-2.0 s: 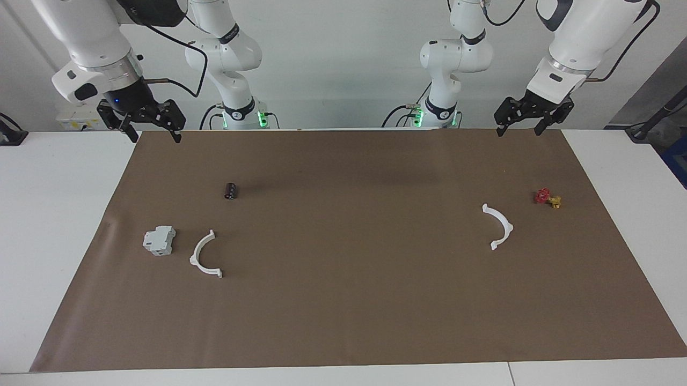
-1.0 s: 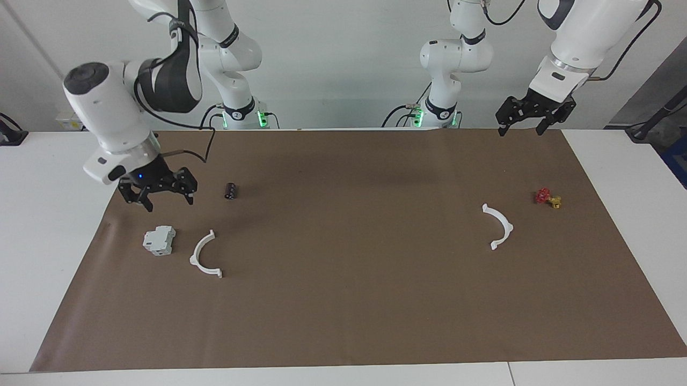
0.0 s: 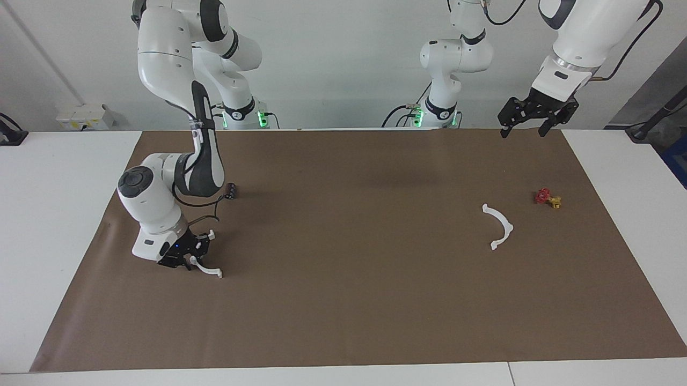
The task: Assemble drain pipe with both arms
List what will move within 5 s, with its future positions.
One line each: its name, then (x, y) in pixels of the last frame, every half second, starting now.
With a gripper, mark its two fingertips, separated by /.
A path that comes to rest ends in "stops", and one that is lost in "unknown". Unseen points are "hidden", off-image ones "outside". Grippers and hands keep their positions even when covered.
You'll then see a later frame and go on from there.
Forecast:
white half-ring pipe clamp: (204, 254) (230, 248) (307, 235) (335, 228) (347, 226) stops
robot's left gripper: (506, 134)/(542, 133) (506, 134)/(542, 133) (506, 134)/(542, 133) (506, 134)/(542, 133) (506, 135)/(542, 133) (506, 135)/(542, 133) (506, 135)/(541, 133) (506, 135)/(541, 133) (506, 135)/(542, 133) (512, 147)/(546, 144) (511, 179)/(540, 173)
robot's right gripper: (188, 269)/(201, 262) (211, 259)/(218, 257) (305, 238)/(312, 237) (331, 232)/(337, 231) (335, 232)/(341, 231) (335, 233)/(341, 232) (333, 233)/(345, 230) (311, 221)/(343, 219) (236, 211)/(271, 213) (169, 193)/(205, 193) (133, 159)/(173, 160)

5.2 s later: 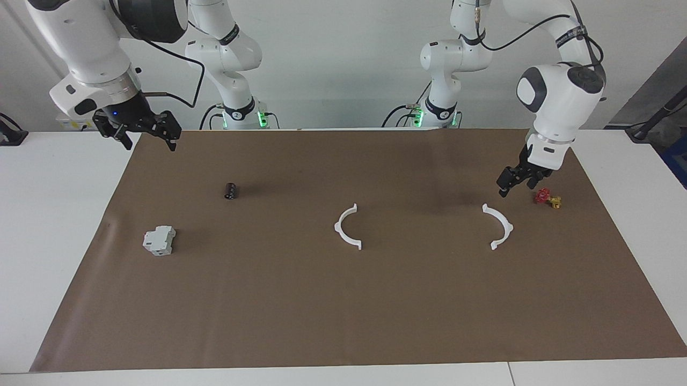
white half-ring pipe clamp: (499, 226) (499, 226) (499, 226) (499, 226) (499, 226) (496, 225) (484, 225) (427, 223) (391, 214) (380, 228) (376, 228)
robot's left gripper: (505, 195)/(531, 187) (509, 208)/(530, 198) (491, 219)/(511, 208) (491, 220)/(512, 209) (491, 221)/(508, 212) (499, 219)/(500, 218) (489, 220)/(490, 220) (426, 216)/(428, 215) (391, 206)/(392, 205) (381, 221)/(382, 220) (377, 221)/(378, 220)

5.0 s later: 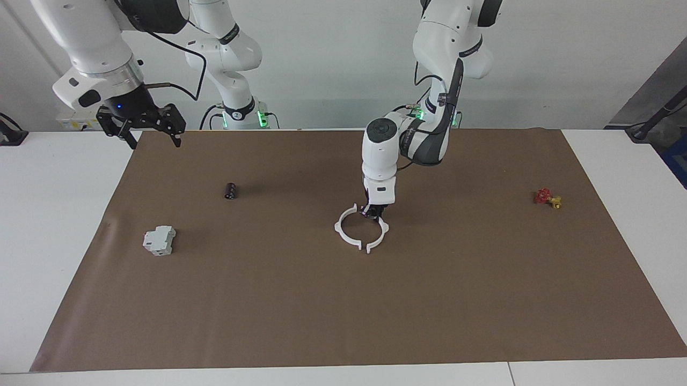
robot's left gripper: (376, 221)/(378, 219) (373, 218)/(374, 217) (372, 218)/(373, 217) (368, 217)/(369, 216) (368, 218)/(370, 216) (361, 223)/(377, 208) (368, 223)/(386, 206) (439, 186)/(464, 171) (517, 166)/(548, 156) (524, 163)/(556, 157) (527, 170)/(560, 166)

